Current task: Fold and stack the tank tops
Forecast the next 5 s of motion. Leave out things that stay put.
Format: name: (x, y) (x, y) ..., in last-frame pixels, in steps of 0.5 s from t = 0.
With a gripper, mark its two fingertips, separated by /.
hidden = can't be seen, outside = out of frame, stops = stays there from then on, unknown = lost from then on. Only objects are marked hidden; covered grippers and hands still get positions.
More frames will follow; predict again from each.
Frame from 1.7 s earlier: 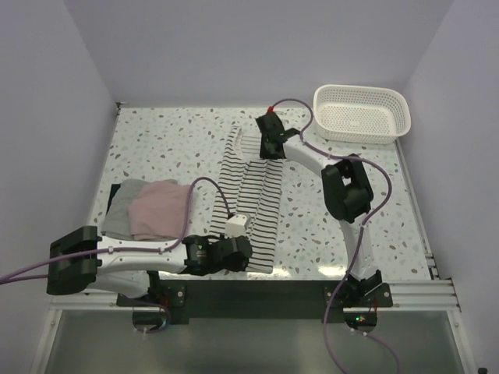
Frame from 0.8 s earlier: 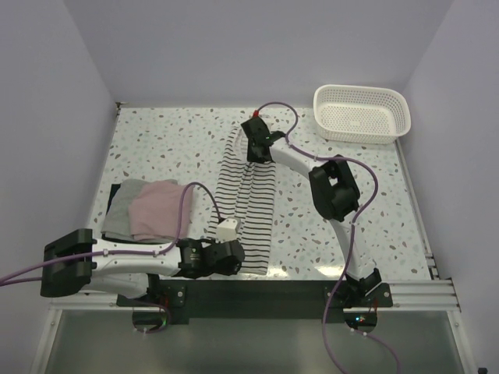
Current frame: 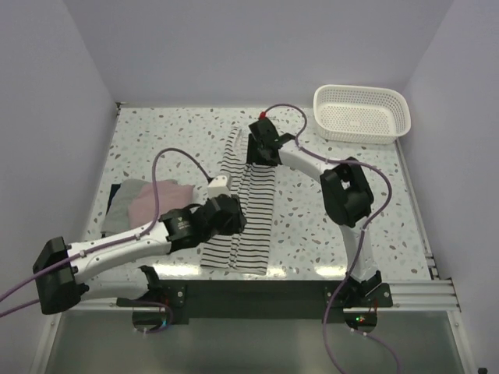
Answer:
black-and-white striped tank top: (243, 203) (244, 201) (247, 190) (250, 177) (250, 175) (250, 175) (250, 175) (250, 176) (250, 183) (255, 190) (258, 186)
robot's left gripper: (234, 220)/(245, 220) (224, 185)/(228, 184) (233, 165)/(237, 164) (238, 148)/(244, 147) (203, 180)/(211, 177) (199, 228)/(208, 225) (204, 227)/(212, 225) (212, 231)/(216, 230) (220, 247)/(220, 246) (223, 258)/(223, 258) (227, 212)/(228, 212)
robot's right gripper: (251, 161)/(265, 162) (264, 173)/(271, 174) (268, 154)/(275, 154) (263, 139)/(278, 141) (269, 178)/(286, 180) (268, 230)/(284, 234) (264, 233)/(276, 238) (266, 237)/(269, 238) (274, 249)/(274, 249) (279, 263)/(279, 263) (283, 221)/(283, 221)

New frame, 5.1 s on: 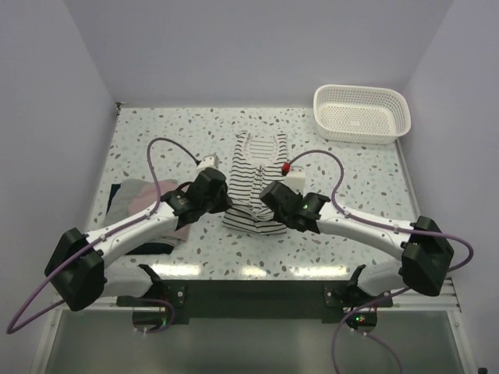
black-and-white striped tank top: (258, 184) (260, 176) (259, 169) (257, 164) (257, 164) (257, 165) (253, 172) (253, 190) (254, 207) stops
robot's left gripper: (230, 201)/(230, 201) (241, 172)/(241, 172) (236, 163)/(237, 163) (236, 156)/(238, 156) (231, 149)/(240, 146) (241, 178)/(242, 178) (234, 204)/(234, 204) (229, 234)/(230, 234) (224, 229)/(229, 228) (208, 231)/(219, 229) (207, 235)/(219, 233)
robot's right gripper: (282, 210)/(282, 210) (285, 179)/(285, 179) (282, 168)/(282, 168) (281, 161)/(281, 161) (275, 156)/(292, 160) (264, 175)/(277, 177) (267, 201)/(279, 202) (260, 242)/(273, 241) (278, 227)/(288, 227) (264, 202)/(267, 203) (264, 199)/(272, 199)

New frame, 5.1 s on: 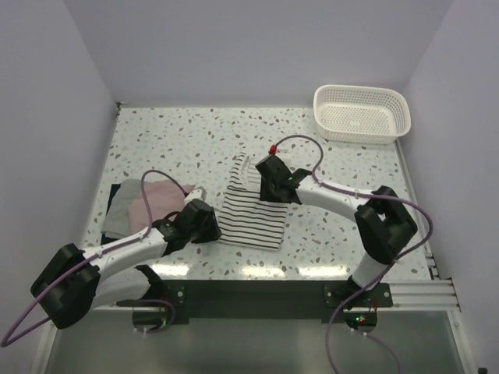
black-and-white striped tank top: (254, 204) (254, 204) (254, 204) (254, 204) (254, 204) (253, 212) (256, 214) (259, 197) (262, 184) stops
robot's left gripper: (208, 235)/(220, 233) (212, 238)/(222, 235) (214, 240)/(222, 237) (218, 240)/(220, 239) (219, 241)/(220, 240) (217, 256)/(217, 256) (223, 227)/(223, 227) (229, 186)/(229, 186) (230, 151)/(241, 147) (215, 161)/(224, 156) (208, 179)/(216, 174)
robot's right gripper: (265, 196)/(275, 196) (276, 240)/(288, 241) (276, 250)/(288, 253) (272, 247)/(281, 252) (272, 247)/(275, 249) (277, 257)/(277, 257) (280, 240)/(280, 240) (291, 199)/(291, 199) (284, 165)/(302, 170) (262, 181)/(280, 178) (256, 205)/(273, 193)

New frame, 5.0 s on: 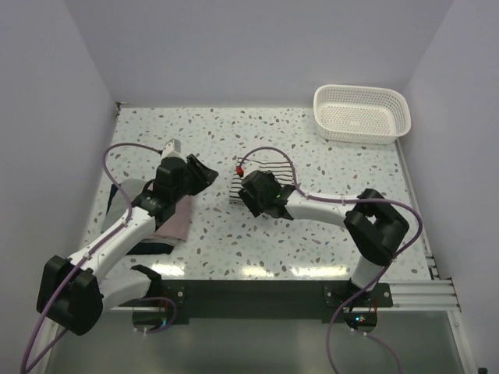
black-and-white striped tank top: (262, 183) (260, 184) (246, 193) (239, 196) (240, 196) (241, 196) (240, 198) (228, 202) (196, 204) (176, 201) (164, 204)
robot's left gripper: (207, 179)/(216, 173) (205, 180)/(214, 175) (196, 183)/(206, 176) (194, 185)/(204, 177) (206, 207)/(217, 199) (214, 203)/(222, 197) (222, 202)/(223, 201) (206, 197)/(207, 197) (180, 191)/(181, 191) (156, 185)/(157, 185) (141, 197)/(141, 197)
robot's right gripper: (257, 204)/(273, 192) (253, 210)/(266, 196) (219, 210)/(236, 207) (218, 186)/(237, 189) (257, 202)/(267, 201) (264, 204)/(269, 204) (262, 208)/(268, 208) (256, 206)/(274, 204) (251, 208)/(268, 205) stops

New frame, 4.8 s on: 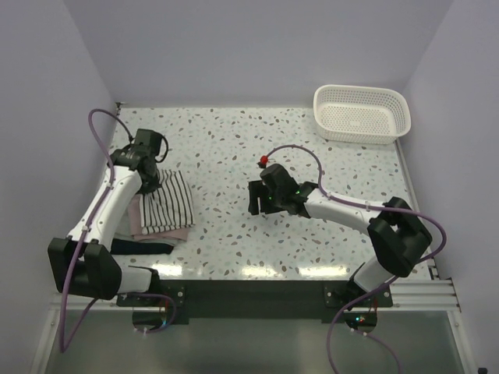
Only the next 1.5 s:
robot's left gripper: (144, 192)/(145, 192) (124, 201)/(141, 197) (129, 178)/(154, 170) (209, 185)/(234, 187)
robot's right gripper: (250, 209)/(266, 206) (248, 209)/(265, 206) (250, 209)/(267, 206) (270, 193)/(290, 192)

